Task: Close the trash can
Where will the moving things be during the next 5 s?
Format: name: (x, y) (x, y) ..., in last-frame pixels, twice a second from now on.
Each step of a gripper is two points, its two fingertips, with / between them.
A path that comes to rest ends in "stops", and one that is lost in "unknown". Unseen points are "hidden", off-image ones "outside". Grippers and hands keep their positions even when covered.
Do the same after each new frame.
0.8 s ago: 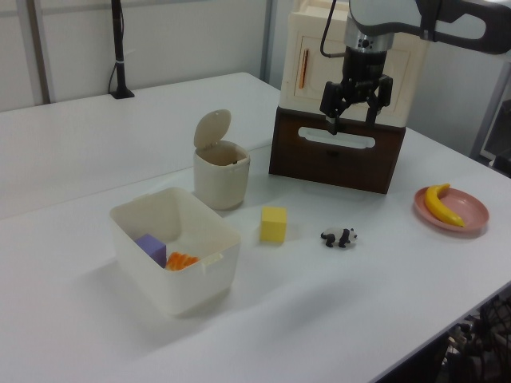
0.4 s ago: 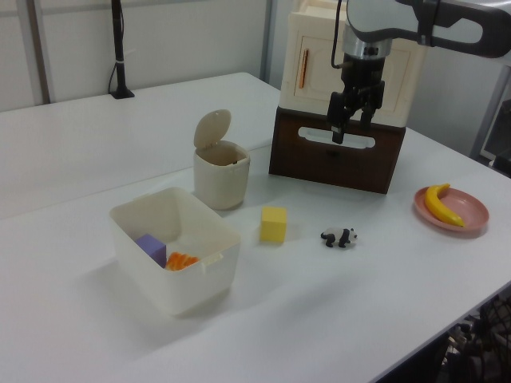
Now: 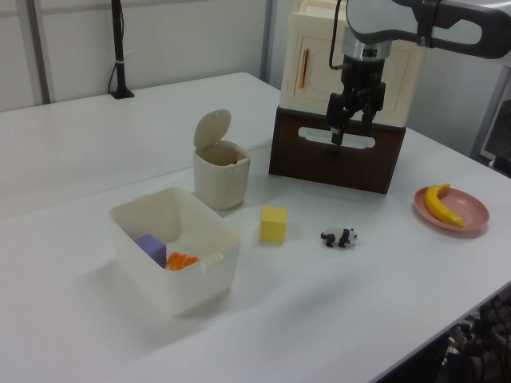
gripper: (363, 132)/(337, 143) (359, 128)/(330, 137) (352, 129)/(329, 135) (321, 125)/(321, 125) (272, 91)/(272, 91) (231, 68)/(231, 68) (216, 83)/(216, 83) (214, 92)/(214, 92) (212, 100)/(212, 100) (212, 106)/(212, 106) (218, 115)/(218, 116)

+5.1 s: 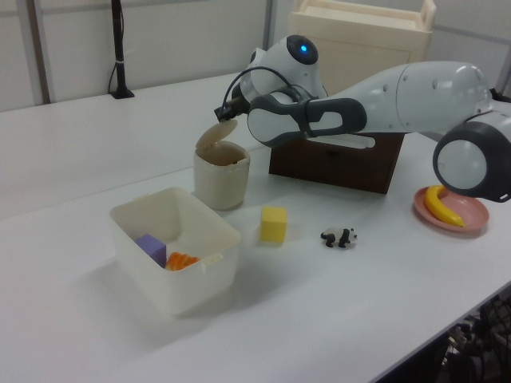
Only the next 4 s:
cream trash can lid: (216, 133) (220, 141) (221, 150) stops
gripper: (221, 119)/(221, 119) (228, 133)/(228, 133) (232, 151)/(232, 151) (233, 155)/(232, 155) (236, 122)/(235, 122) (309, 114)/(295, 121) (354, 121)/(321, 132) (361, 123)/(328, 129) (360, 123)/(327, 130)

